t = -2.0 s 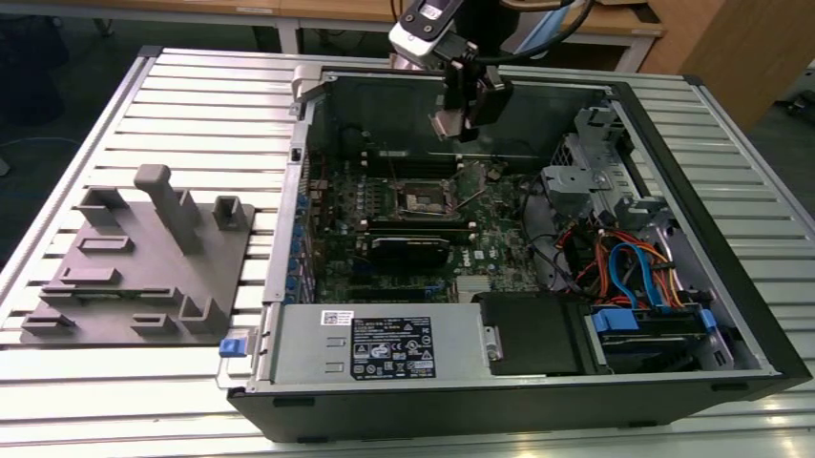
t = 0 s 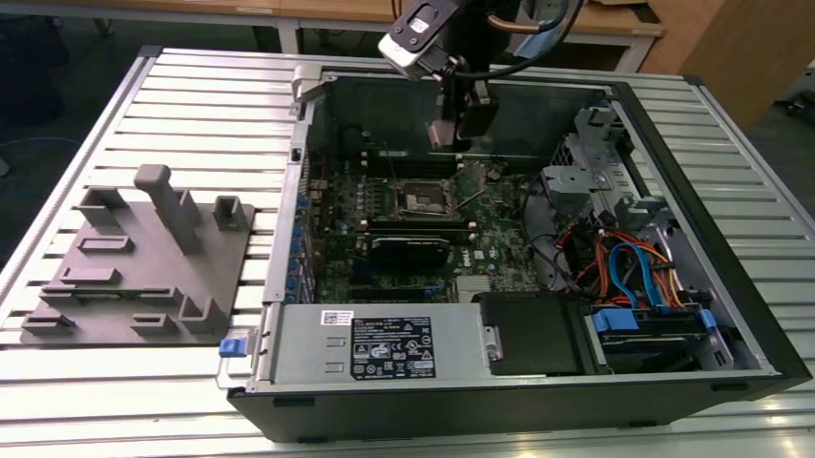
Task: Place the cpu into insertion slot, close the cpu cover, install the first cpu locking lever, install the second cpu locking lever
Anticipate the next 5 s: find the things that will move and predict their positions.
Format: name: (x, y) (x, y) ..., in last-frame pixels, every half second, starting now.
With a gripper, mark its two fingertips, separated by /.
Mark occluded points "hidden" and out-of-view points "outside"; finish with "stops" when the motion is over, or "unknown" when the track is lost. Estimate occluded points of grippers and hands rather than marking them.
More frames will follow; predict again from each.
silver square CPU: (448, 131) (448, 133) (448, 135) (447, 136) (446, 139) (444, 144) (443, 148) stops
gripper: (456, 158)/(448, 133) (456, 159)/(448, 133) (456, 159)/(448, 134) (456, 162)/(448, 137) (454, 166)/(448, 141) (452, 170)/(445, 145) (450, 174)/(444, 150) stops

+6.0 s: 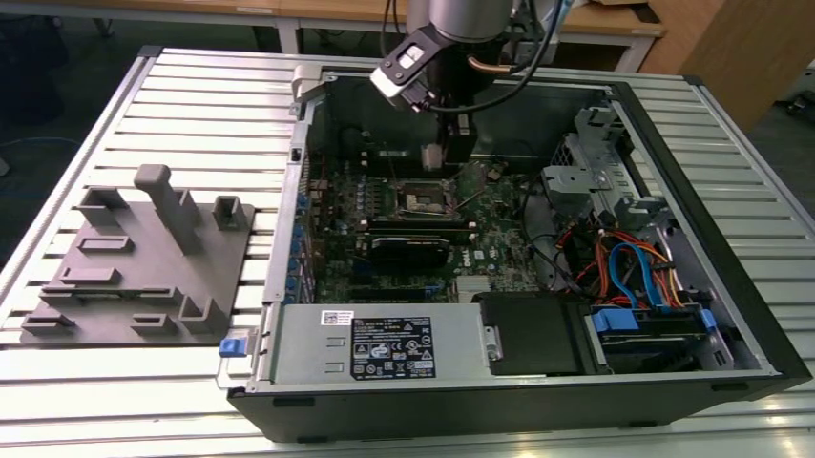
silver square CPU: (441, 155) (438, 159) (436, 164) (434, 168) (433, 172) (432, 177) (430, 181) (429, 186) (428, 188) stops
gripper: (446, 181)/(443, 157) (445, 185)/(439, 161) (442, 189)/(437, 165) (440, 192)/(435, 169) (437, 197)/(433, 174) (436, 201)/(432, 178) (434, 205)/(431, 182) (433, 209)/(430, 185) (431, 211)/(428, 188) stops

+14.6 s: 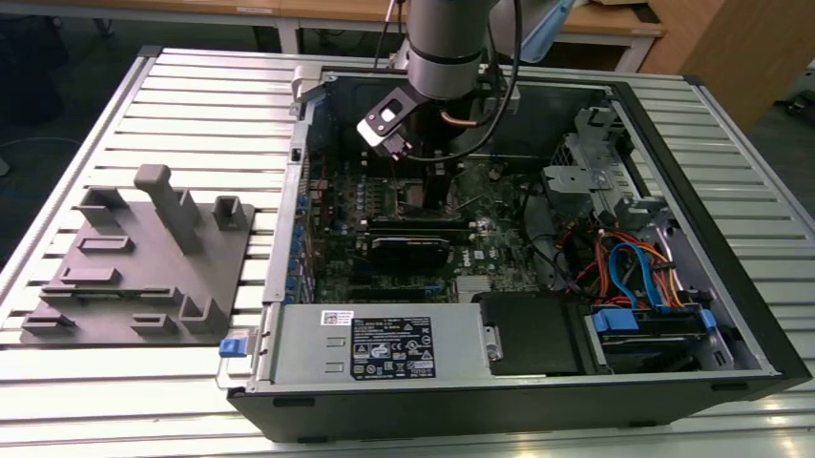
gripper: (429, 214)/(425, 185) (429, 212)/(426, 183) (429, 211)/(426, 182) (429, 210)/(426, 184) (428, 205)/(426, 191) (427, 200)/(427, 196) stops

